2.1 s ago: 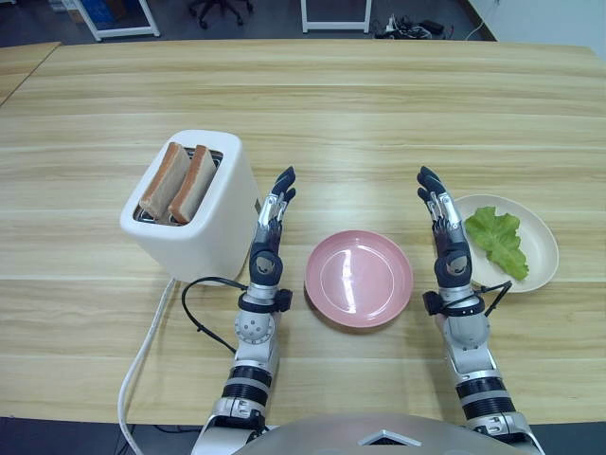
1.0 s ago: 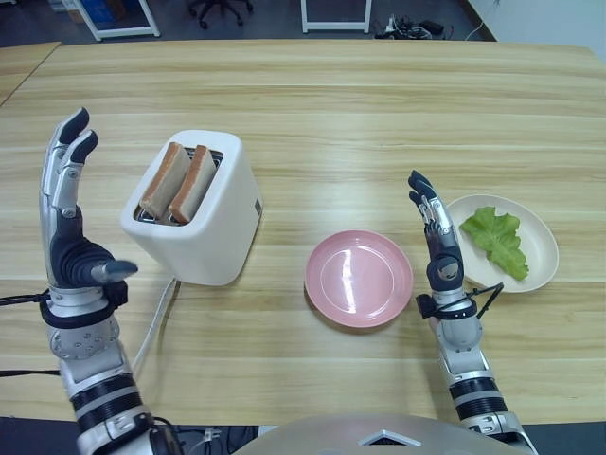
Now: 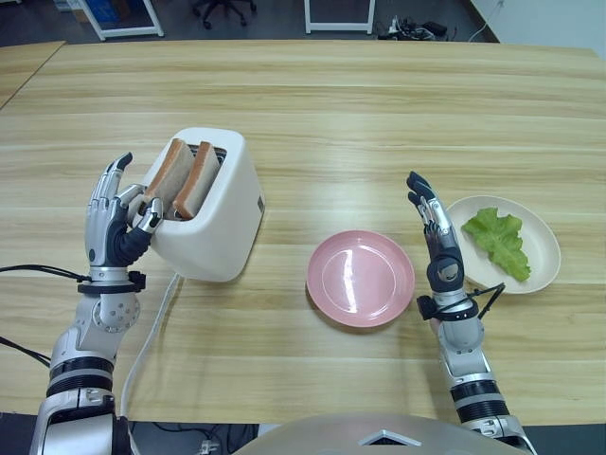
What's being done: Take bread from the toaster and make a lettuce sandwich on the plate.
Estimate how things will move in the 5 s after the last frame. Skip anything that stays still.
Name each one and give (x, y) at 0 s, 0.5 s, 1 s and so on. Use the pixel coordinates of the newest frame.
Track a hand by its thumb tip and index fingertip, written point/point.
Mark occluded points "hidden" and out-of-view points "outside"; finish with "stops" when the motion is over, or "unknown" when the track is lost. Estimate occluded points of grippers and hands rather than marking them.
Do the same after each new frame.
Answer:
bread slice: (169, 179) (162, 170) (155, 161) (144, 153) (197, 178) (250, 204) (348, 243) (376, 270) (385, 284) stops
green lettuce leaf: (498, 241) (498, 241) (498, 241) (498, 241) (497, 240) (496, 240) (496, 240) (494, 239) (486, 236) (450, 250) (405, 268)
pink plate: (361, 279) (361, 279) (361, 279) (361, 279) (360, 279) (360, 279) (360, 279) (362, 282) (369, 289) stops
cream plate: (500, 245) (500, 245) (500, 245) (500, 245) (499, 244) (498, 244) (497, 244) (498, 242) (508, 236) stops
left robot hand: (157, 201)/(144, 189) (139, 186)/(126, 174) (121, 171)/(109, 159) (97, 152)/(85, 144) (140, 161)/(140, 148) (182, 169)/(195, 152) (327, 205)/(328, 195) (368, 230)/(366, 223) (375, 245)/(377, 230) (297, 227)/(283, 176) (198, 200)/(163, 107)
right robot hand: (448, 272)/(411, 178) (448, 272)/(411, 178) (447, 272)/(410, 178) (448, 271)/(413, 178) (470, 251)/(463, 179) (492, 231)/(514, 180) (489, 244)/(524, 204) (479, 256)/(504, 232) (490, 252)/(499, 232) (459, 263)/(460, 244) (418, 277)/(413, 259)

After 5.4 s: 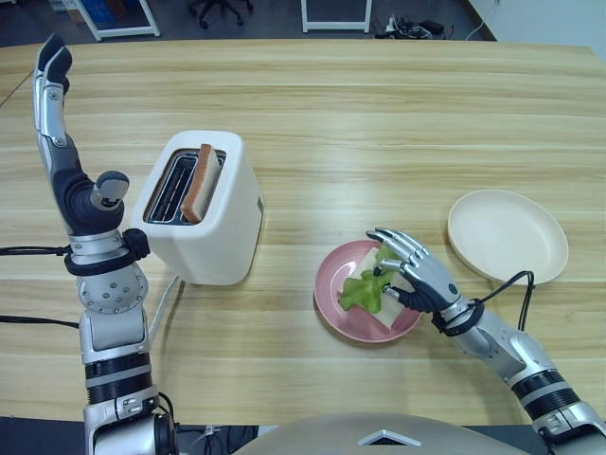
bread slice: (202, 185) (202, 185) (202, 185) (203, 184) (204, 184) (201, 182) (196, 180) (196, 184) (196, 188) (193, 185) (188, 177)
left robot hand: (118, 178)/(66, 52) (173, 209)/(138, 118) (197, 230)/(172, 159) (212, 225)/(191, 174) (207, 203)/(197, 174) (197, 191)/(191, 169) (188, 188)/(178, 163) (188, 207)/(170, 164) (189, 226)/(163, 166) (186, 220)/(160, 164) (179, 197)/(159, 160)
right robot hand: (384, 288)/(376, 271) (381, 312)/(373, 262) (383, 307)/(373, 246) (383, 303)/(374, 239) stops

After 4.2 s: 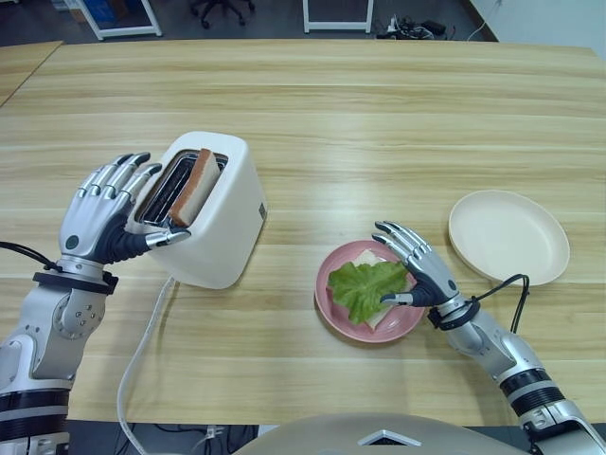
bread slice: (374, 288) (374, 288) (374, 288) (374, 288) (374, 288) (374, 288) (374, 288) (374, 288) (376, 295) (378, 303) (381, 308)
bread slice: (196, 190) (191, 182) (187, 174) (172, 153) (145, 109) (235, 174) (325, 239) (340, 243) (359, 276) (368, 290) (372, 293)
green lettuce leaf: (366, 289) (366, 289) (366, 289) (366, 289) (366, 289) (366, 289) (366, 289) (366, 289) (369, 297) (373, 305) (377, 310)
pink plate: (370, 291) (371, 291) (371, 291) (371, 291) (371, 291) (371, 291) (371, 291) (371, 291) (372, 297) (375, 304) (379, 309)
left robot hand: (189, 233)/(160, 167) (183, 211)/(160, 163) (177, 188)/(159, 159) (156, 155)/(143, 141) (112, 110)/(99, 97) (210, 168)/(202, 154) (307, 225)/(305, 211) (330, 219)/(334, 207) (362, 249)/(367, 238) (380, 258)/(378, 245) (391, 235)/(383, 212)
right robot hand: (382, 300)/(373, 236) (381, 299)/(373, 236) (381, 299)/(373, 235) (381, 297)/(374, 234) (391, 292)/(384, 226) (426, 286)/(416, 207) (461, 280)/(448, 189) (475, 342)/(400, 252) (472, 377)/(368, 294) (423, 366)/(351, 300) (376, 349)/(339, 296)

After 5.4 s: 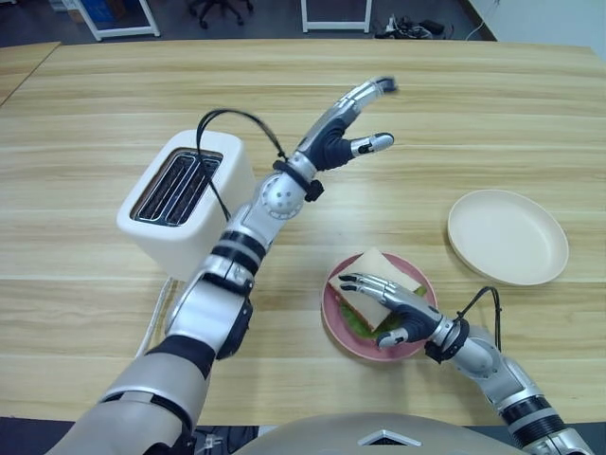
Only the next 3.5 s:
bread slice: (381, 306) (379, 306) (370, 270) (361, 234) (358, 220) stops
bread slice: (373, 288) (370, 288) (362, 253) (354, 217) (350, 203) stops
green lettuce leaf: (379, 306) (379, 304) (371, 267) (363, 229) (360, 214) stops
pink plate: (380, 307) (379, 306) (371, 269) (363, 233) (360, 218) stops
left robot hand: (392, 139)/(394, 87) (318, 362)/(324, 356) (307, 319)/(314, 286) (295, 277)/(303, 217) (252, 277)/(267, 175) (242, 283)/(261, 170) (249, 282)/(268, 171) (257, 281)/(274, 169)
right robot hand: (379, 344)/(341, 287) (426, 355)/(422, 349) (401, 312)/(406, 301) (376, 268)/(390, 254) (437, 274)/(428, 197) (461, 292)/(446, 174) (450, 289)/(431, 176) (446, 283)/(424, 173)

